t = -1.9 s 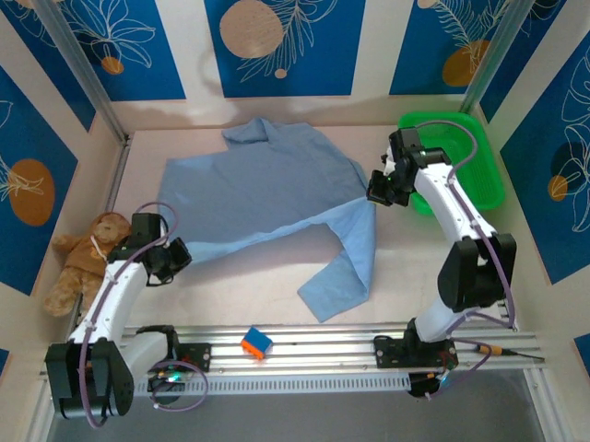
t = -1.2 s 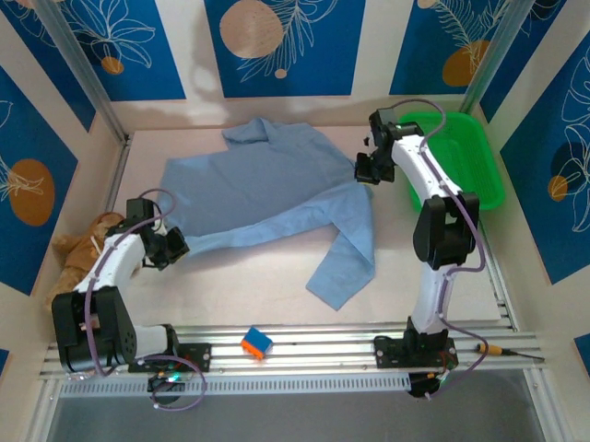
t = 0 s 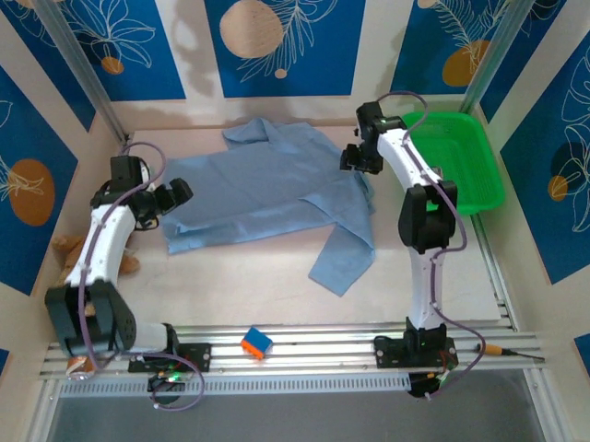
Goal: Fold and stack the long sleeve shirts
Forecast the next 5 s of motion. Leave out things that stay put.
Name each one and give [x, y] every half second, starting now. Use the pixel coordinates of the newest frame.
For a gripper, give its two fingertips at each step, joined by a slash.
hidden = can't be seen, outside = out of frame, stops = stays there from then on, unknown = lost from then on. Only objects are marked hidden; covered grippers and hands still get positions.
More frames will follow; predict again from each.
blue long sleeve shirt: [275, 194] [275, 194] [274, 194] [269, 189] [265, 186] stops
robot's left gripper: [161, 213]/[188, 196] [207, 241]/[227, 234] [209, 232]/[231, 226] [206, 234]/[232, 228] [205, 235]/[232, 228] [206, 235]/[233, 228] [205, 234]/[232, 223] [196, 222]/[223, 209] [236, 207]/[257, 202] [254, 222]/[271, 208] [259, 217]/[271, 204]
robot's right gripper: [347, 168]/[364, 171] [341, 239]/[361, 241] [332, 275]/[346, 274] [345, 229]/[346, 229] [327, 160]/[327, 160] [278, 162]/[279, 162] [255, 183]/[260, 180] [270, 176]/[290, 169] [315, 181]/[334, 182] [311, 179]/[328, 180] [315, 187]/[330, 187]

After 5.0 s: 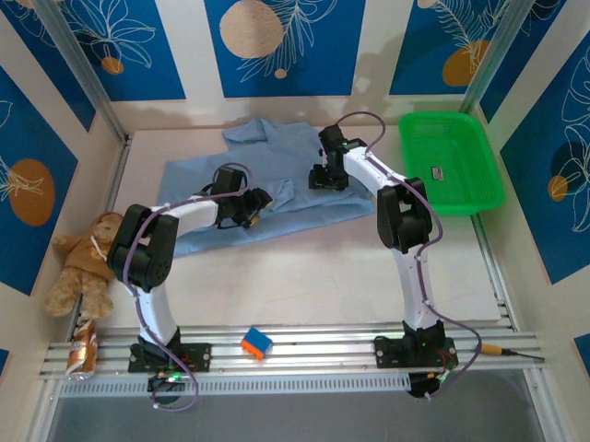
robot's left gripper: [259, 217]/[271, 204] [253, 211]/[254, 211] [210, 208]/[210, 207] [193, 219]/[193, 219] [206, 200]/[206, 200] [227, 178]/[228, 177] [239, 153]/[239, 152] [249, 148]/[249, 147] [243, 167]/[243, 166] [227, 191]/[228, 191] [193, 191]/[205, 174]
robot's right gripper: [315, 187]/[330, 187] [317, 188]/[331, 189] [322, 188]/[337, 190] [323, 190]/[338, 192] [328, 184]/[345, 185] [327, 188]/[343, 188] [328, 217]/[338, 217] [343, 191]/[351, 194] stops

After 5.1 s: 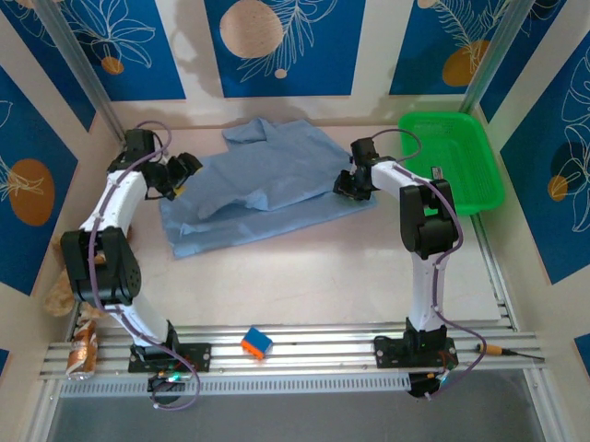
robot's left gripper: [186, 187]/[201, 170] [196, 219]/[223, 220] [206, 205]/[231, 220] [224, 197]/[224, 198] [239, 204]/[240, 204] [226, 220]/[230, 218] [172, 198]/[203, 200] [193, 255]/[219, 246] [211, 256]/[227, 246] [214, 241]/[215, 241] [193, 221]/[193, 221]
robot's right gripper: [338, 191]/[347, 194] [336, 191]/[347, 194] [336, 192]/[347, 194] [335, 192]/[346, 195] [334, 192]/[345, 195] [334, 192]/[345, 194] [331, 192]/[343, 194] [329, 192]/[342, 195] [329, 192]/[343, 195] [331, 197]/[344, 199] [340, 204]/[354, 205]

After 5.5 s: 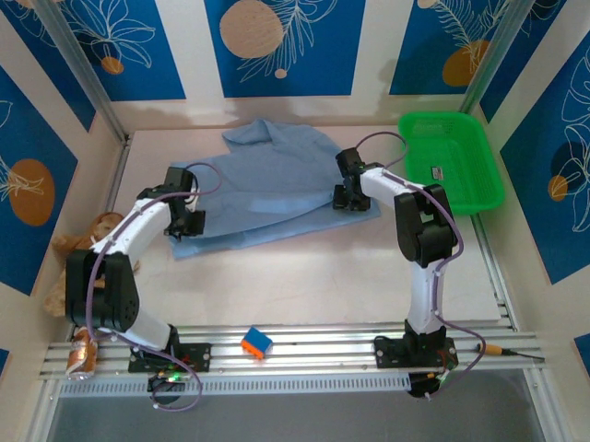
blue long sleeve shirt: [265, 188] [265, 189] [266, 190] [278, 201] [292, 215] [301, 224] stops
robot's left gripper: [192, 230]/[192, 230] [191, 242]/[192, 242] [186, 207]/[205, 206] [208, 229]/[213, 228] [203, 255]/[208, 253] [198, 268]/[204, 266] [217, 211]/[235, 206] [232, 239]/[251, 234] [223, 252]/[243, 246] [219, 234]/[241, 227] [190, 206]/[213, 197]
robot's right gripper: [341, 205]/[355, 206] [346, 213]/[361, 214] [328, 180]/[339, 180] [329, 202]/[335, 203] [346, 229]/[352, 230] [365, 260]/[372, 261] [364, 186]/[387, 192] [346, 154]/[364, 157] [337, 157]/[353, 158] [337, 158]/[353, 161] [348, 159]/[350, 159]

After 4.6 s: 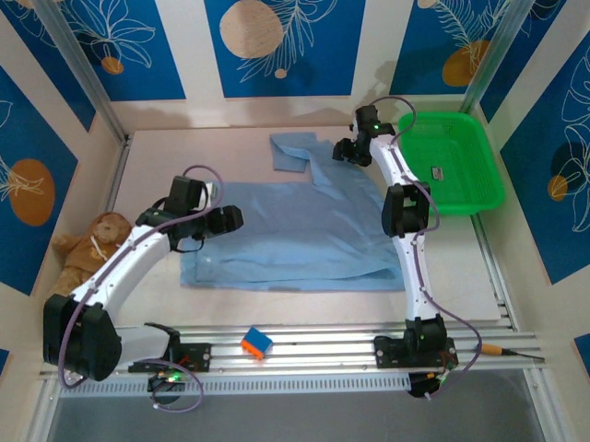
robot's left gripper: [217, 227]/[239, 221] [190, 201]/[213, 193] [197, 191]/[215, 187] [204, 187]/[219, 186] [215, 190]/[216, 190] [216, 191]/[217, 191] [216, 186]/[217, 186] [215, 185]/[215, 185] [202, 191]/[218, 188] [200, 196]/[217, 193] [198, 189]/[214, 188]
robot's right gripper: [337, 158]/[353, 161] [349, 158]/[349, 158] [339, 151]/[340, 151] [342, 147]/[344, 148] [341, 152]/[356, 154] [332, 159]/[347, 161] [343, 162]/[347, 162] [348, 164]/[348, 164] [348, 147]/[349, 147] stops

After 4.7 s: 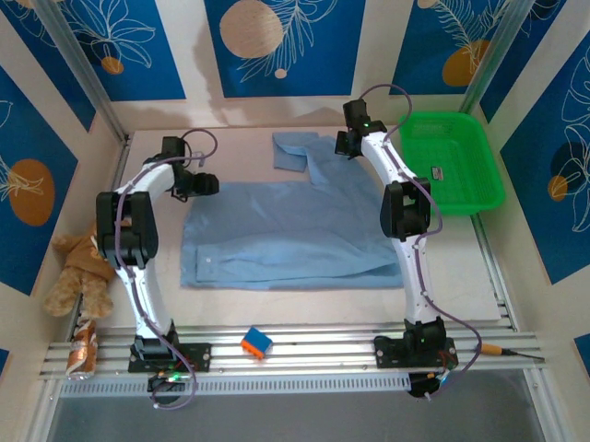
blue long sleeve shirt: [301, 226] [301, 226] [301, 226] [301, 226] [301, 226] [301, 227] [301, 232] [301, 237] stops
robot's left gripper: [199, 192]/[215, 190] [200, 189]/[215, 189] [205, 188]/[215, 189] [211, 186]/[211, 186] [207, 184]/[207, 184] [205, 189]/[205, 189] [202, 201]/[203, 201] [199, 218]/[200, 218] [192, 235]/[197, 236] [190, 195]/[218, 195] [249, 210]/[273, 209]
robot's right gripper: [347, 148]/[348, 148] [348, 150]/[348, 150] [348, 151]/[349, 151] [348, 152]/[349, 152] [351, 148]/[351, 148] [364, 153]/[365, 153] [376, 175]/[377, 175] [387, 199]/[388, 200] [386, 222]/[386, 222] [376, 192]/[397, 201] [368, 173]/[387, 179]

